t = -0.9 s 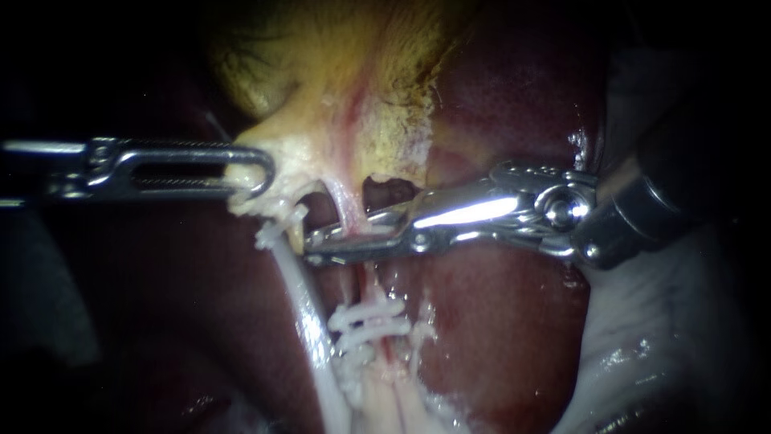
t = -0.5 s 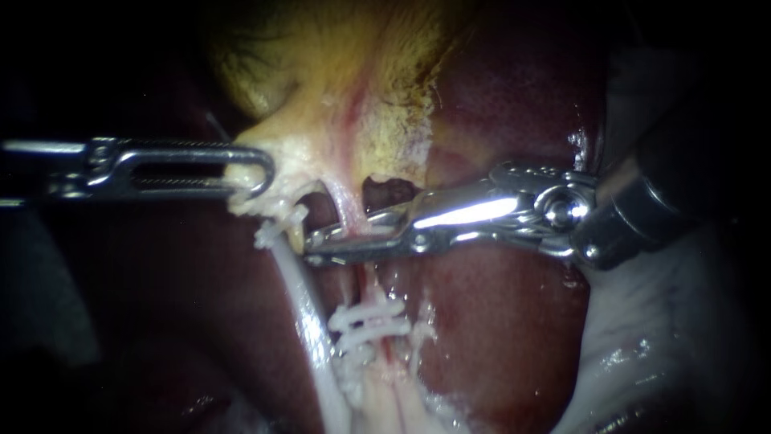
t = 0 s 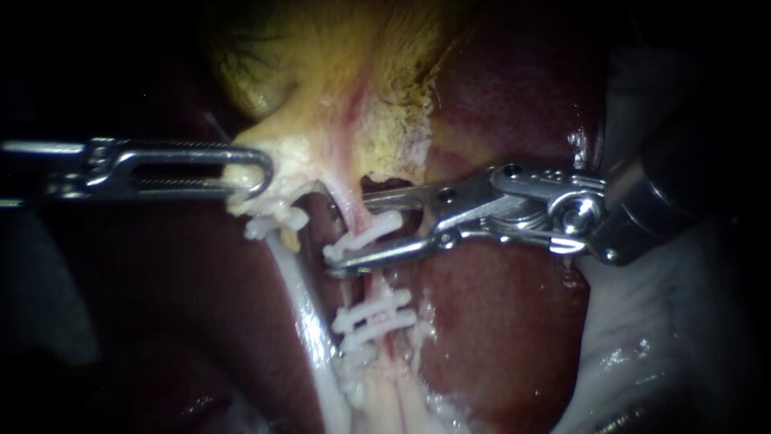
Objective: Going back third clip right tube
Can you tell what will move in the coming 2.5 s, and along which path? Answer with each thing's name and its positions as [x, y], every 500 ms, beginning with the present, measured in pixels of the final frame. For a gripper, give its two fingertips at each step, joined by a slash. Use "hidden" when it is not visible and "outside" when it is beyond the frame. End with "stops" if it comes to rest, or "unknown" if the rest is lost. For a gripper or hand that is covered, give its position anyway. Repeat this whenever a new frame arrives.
white surgical clip: [364, 237] [353, 240] [348, 241] [348, 241] [367, 242] [392, 235]
yellow gallbladder with tubes: [336, 106] [336, 106] [336, 106] [336, 106] [346, 111] [362, 107]
left gripper: [272, 170]/[266, 180] [271, 170]/[265, 180] [271, 170]/[265, 180] [272, 170]/[266, 180] [298, 187]/[291, 198] [348, 193]/[341, 203]
right gripper: [363, 201]/[328, 270] [369, 216]/[350, 286] [388, 212]/[387, 284] [438, 189]/[448, 266] [455, 184]/[466, 262] [457, 185]/[469, 262]

